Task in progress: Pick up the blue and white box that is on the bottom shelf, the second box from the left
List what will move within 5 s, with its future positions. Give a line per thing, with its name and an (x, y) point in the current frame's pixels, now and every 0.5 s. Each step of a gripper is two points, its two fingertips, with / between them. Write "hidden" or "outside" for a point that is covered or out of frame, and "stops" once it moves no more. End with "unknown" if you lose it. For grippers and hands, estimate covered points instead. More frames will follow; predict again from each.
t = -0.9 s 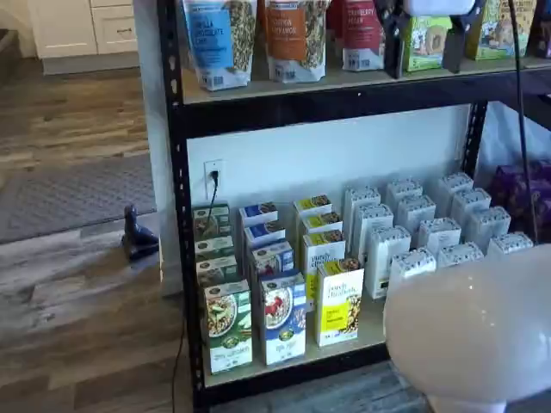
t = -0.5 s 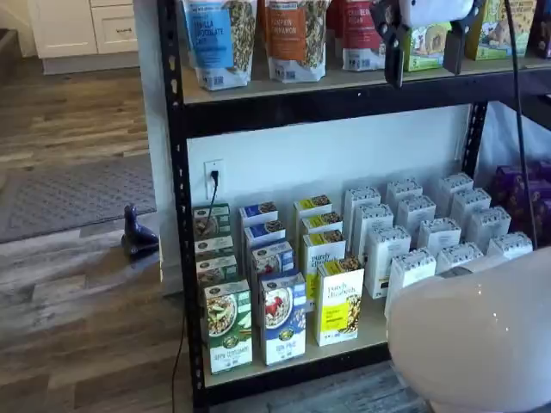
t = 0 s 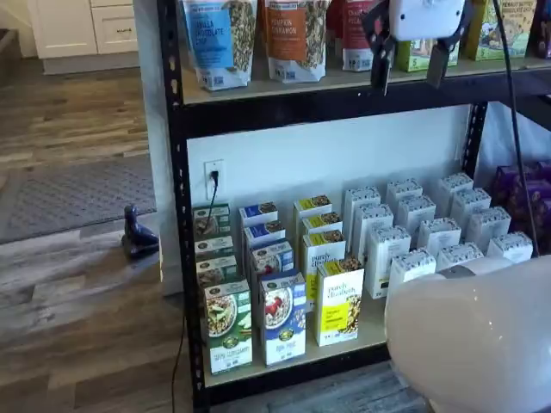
white robot gripper with black fingers: (381, 94)/(435, 87) (362, 127)/(415, 121) (344, 171)/(395, 165) (331, 198)/(379, 191) (316, 220)/(362, 213) (308, 245)/(354, 238) (309, 259)/(354, 251) (310, 271)/(353, 262) (310, 280)/(351, 271) (308, 288)/(348, 278) (306, 293)/(345, 284)

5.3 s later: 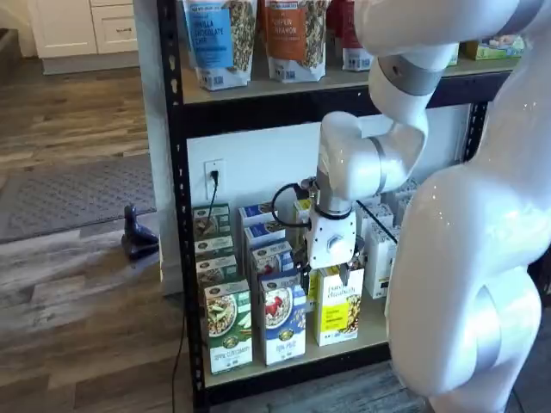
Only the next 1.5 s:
white robot gripper with black fingers: (306, 294)/(344, 285) (303, 295)/(341, 286) (297, 301)/(334, 294) (289, 304)/(326, 296)

